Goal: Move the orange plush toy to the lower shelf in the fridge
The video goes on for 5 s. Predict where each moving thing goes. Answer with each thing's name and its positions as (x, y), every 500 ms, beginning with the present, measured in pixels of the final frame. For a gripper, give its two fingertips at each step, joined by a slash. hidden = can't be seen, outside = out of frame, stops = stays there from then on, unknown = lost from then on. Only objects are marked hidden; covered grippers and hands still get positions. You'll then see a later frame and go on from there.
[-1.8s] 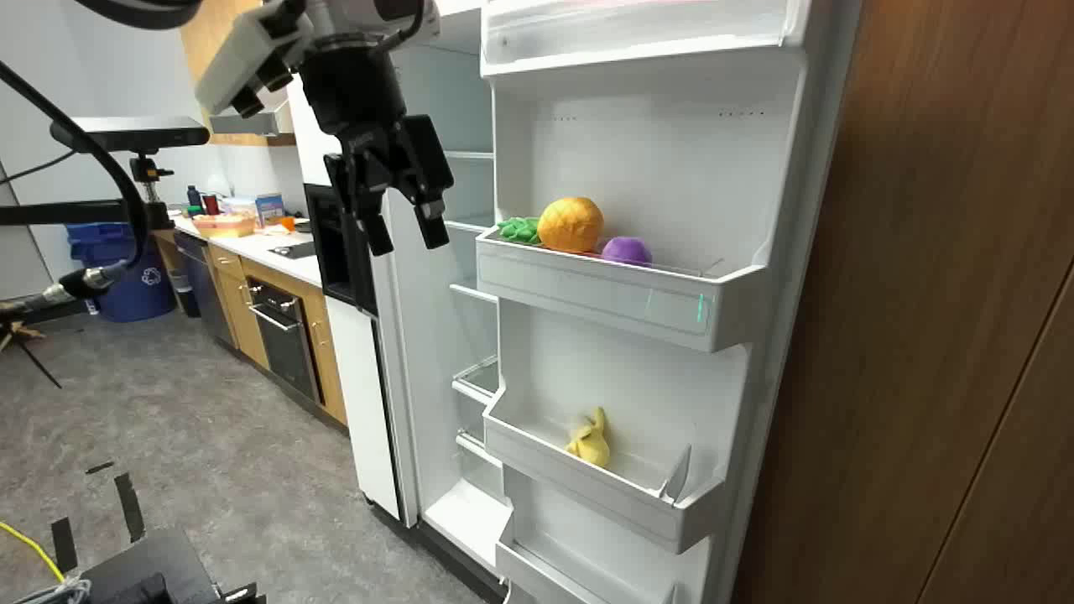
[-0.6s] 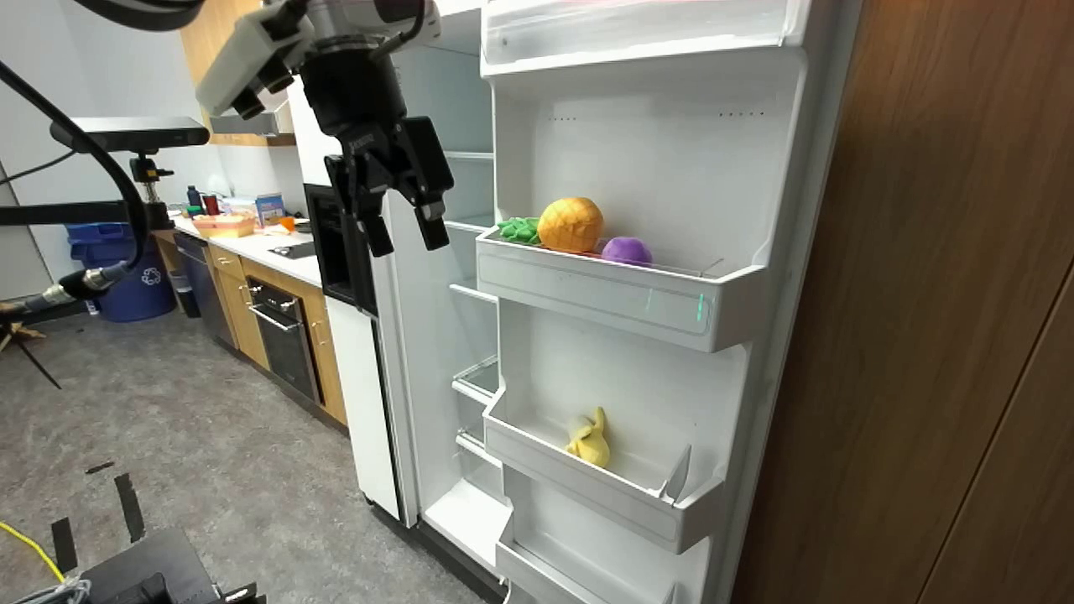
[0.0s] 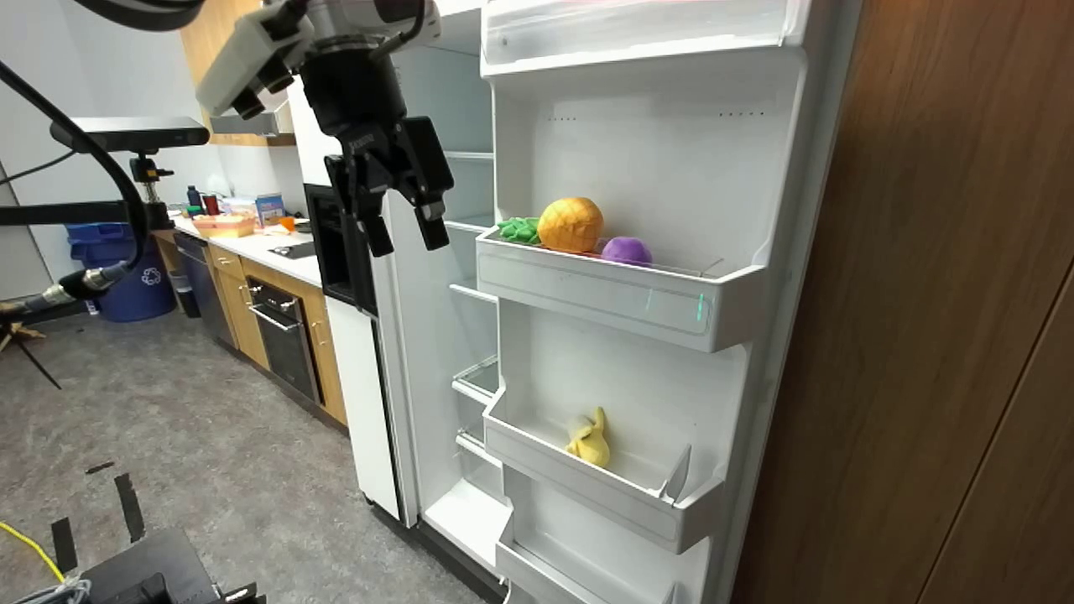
gripper: (439, 246)/(389, 254) (461, 234)/(413, 243) (517, 211)/(472, 220) (539, 213)/(495, 221) (549, 211)/(507, 217) (558, 209)/(518, 213) (565, 211)/(529, 217) (574, 209)/(540, 214) (577, 217)/(546, 218) (578, 221)/(563, 220) (575, 223)/(572, 222)

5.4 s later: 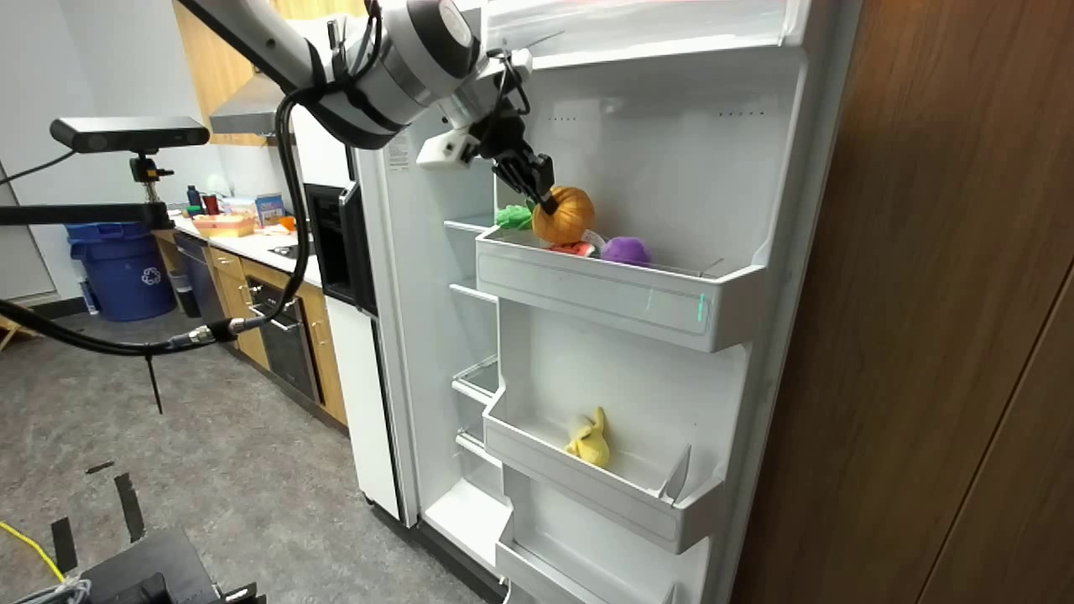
orange plush pineapple with green leaves: (552, 216) (508, 194) (454, 207) (444, 236) (451, 265) (461, 294) (462, 300) (461, 301) (456, 307) (446, 327) (443, 350)
gripper: (553, 210)/(549, 210) (512, 187)/(508, 187) (456, 199)/(451, 199) (449, 226)/(444, 226) (467, 267)/(462, 268) (468, 289)/(462, 289) (467, 293)/(462, 294) (466, 291)/(461, 292) (464, 294)/(459, 294) (446, 317)/(441, 318) (446, 339)/(441, 341)

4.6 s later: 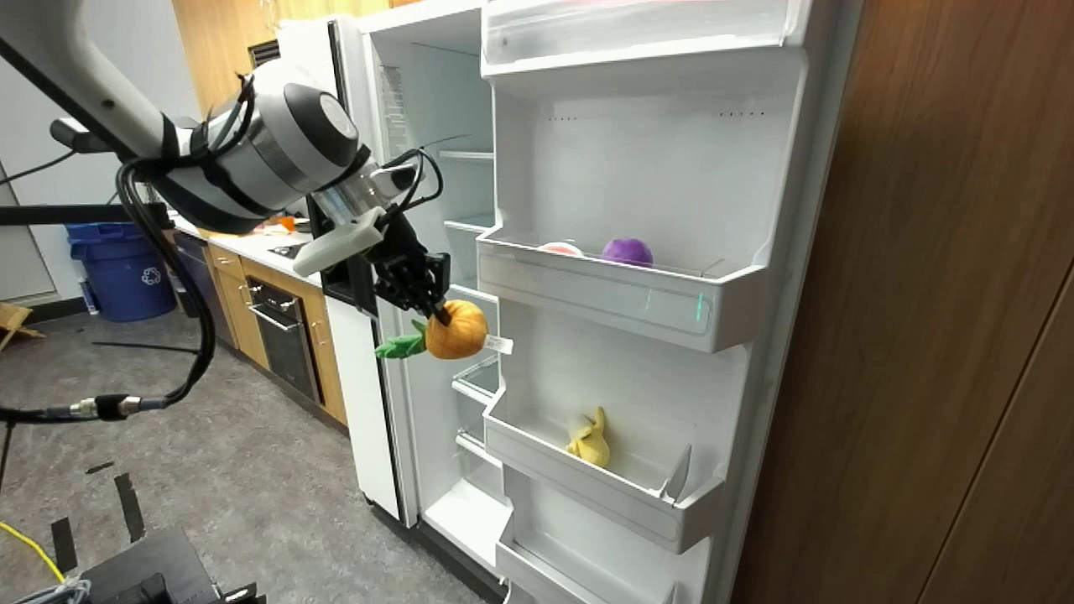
orange plush pineapple with green leaves: (443, 332) (443, 354) (465, 370) (474, 375) (474, 375) (478, 380) (479, 382) (495, 388) (521, 404) stops
gripper: (446, 321)/(441, 323) (445, 343)/(440, 346) (464, 362)/(458, 364) (477, 366)/(472, 368) (477, 366)/(472, 368) (474, 360)/(470, 361) (477, 374)/(473, 376) (496, 380)/(492, 383) (522, 397)/(518, 400) stops

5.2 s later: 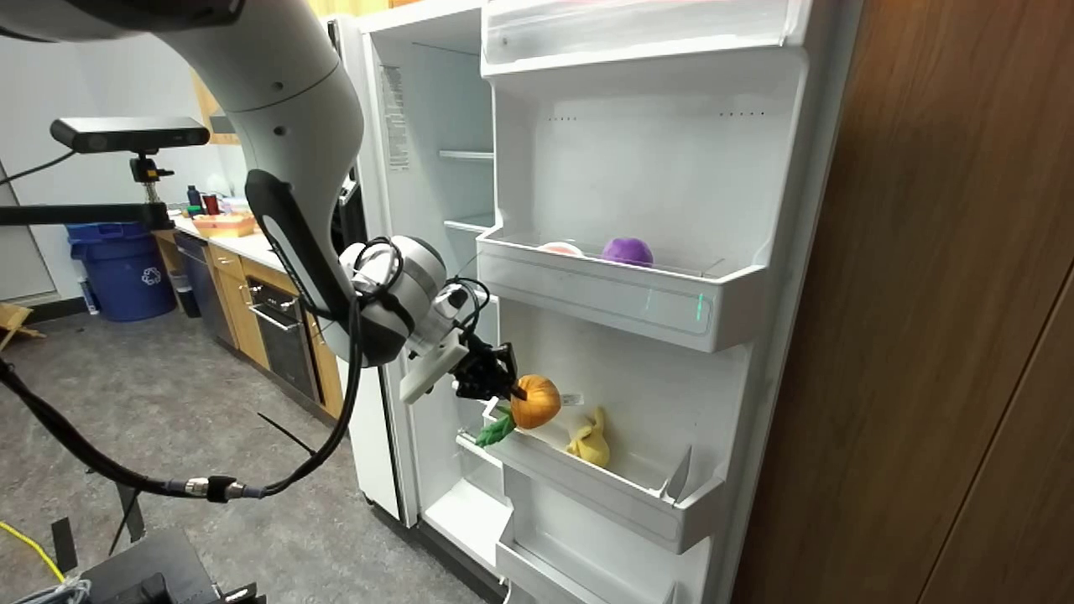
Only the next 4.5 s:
orange plush pineapple with green leaves: (525, 408) (527, 401) (529, 415) (530, 430) stops
gripper: (522, 398)/(518, 401) (524, 391)/(520, 394) (528, 390)/(522, 394) (523, 375)/(498, 393) (475, 369)/(439, 383) (438, 353)/(400, 359) (431, 326)/(393, 330) (432, 312)/(394, 315) (439, 309)/(402, 310) (425, 317)/(390, 316)

